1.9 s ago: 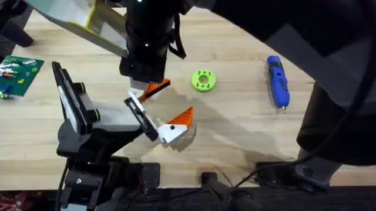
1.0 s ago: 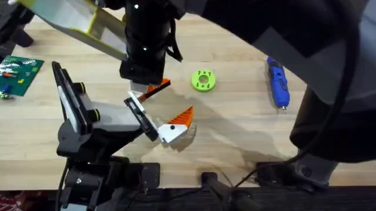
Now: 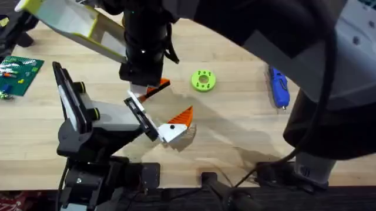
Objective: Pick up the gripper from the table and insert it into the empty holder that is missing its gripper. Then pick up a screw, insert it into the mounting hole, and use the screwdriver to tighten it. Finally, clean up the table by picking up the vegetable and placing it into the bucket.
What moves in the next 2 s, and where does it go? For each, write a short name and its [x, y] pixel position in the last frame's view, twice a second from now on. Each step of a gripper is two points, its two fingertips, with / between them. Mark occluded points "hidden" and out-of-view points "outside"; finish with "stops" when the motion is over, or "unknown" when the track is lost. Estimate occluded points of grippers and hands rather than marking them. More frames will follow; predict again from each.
right gripper: [136, 41]/[137, 28] [136, 41]/[137, 28] [136, 42]/[137, 28] [134, 56]/[139, 9] [145, 45]/[154, 2]

